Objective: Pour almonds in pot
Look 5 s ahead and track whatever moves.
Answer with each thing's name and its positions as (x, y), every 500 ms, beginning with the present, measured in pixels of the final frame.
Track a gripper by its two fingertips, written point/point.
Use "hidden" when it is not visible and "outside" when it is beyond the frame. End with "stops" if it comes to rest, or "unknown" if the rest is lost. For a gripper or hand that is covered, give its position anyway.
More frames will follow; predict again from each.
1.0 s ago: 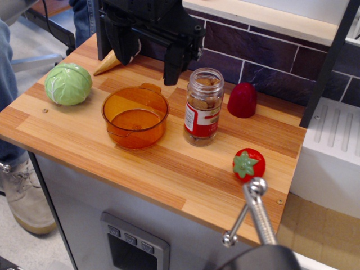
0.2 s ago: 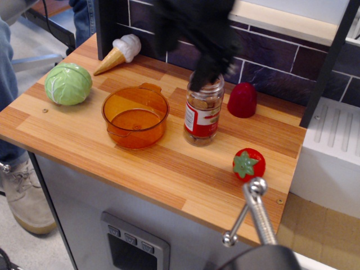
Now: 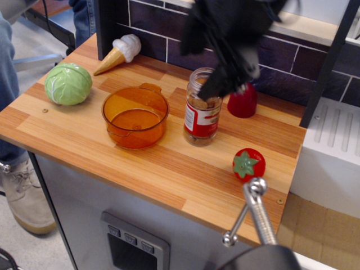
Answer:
clear jar with red label: (203, 107) (203, 107) (203, 107) (197, 106) (190, 104) (179, 105) (168, 103) (176, 81) (157, 71) (159, 66) (162, 61)
orange transparent pot: (136, 117) (136, 117) (136, 117) (136, 117) (136, 117) (128, 116) (117, 115) stops
almonds: (202, 111) (202, 111) (202, 111) (196, 110) (190, 108) (179, 109) (168, 107) (178, 84) (161, 71) (157, 71) (152, 70)
black robot gripper: (184, 53)/(201, 97) (237, 60)/(227, 99) (246, 80)/(236, 109) (224, 80)/(213, 107) (202, 79)/(191, 106) (190, 85)/(177, 112) (177, 90)/(163, 115) (180, 66)/(171, 93) (164, 64)/(160, 87) (164, 61)/(166, 83) (164, 58)/(172, 80)

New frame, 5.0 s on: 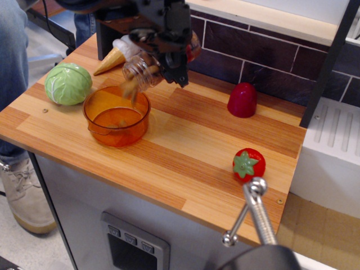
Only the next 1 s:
almonds: (152, 70) (133, 97) (116, 125)

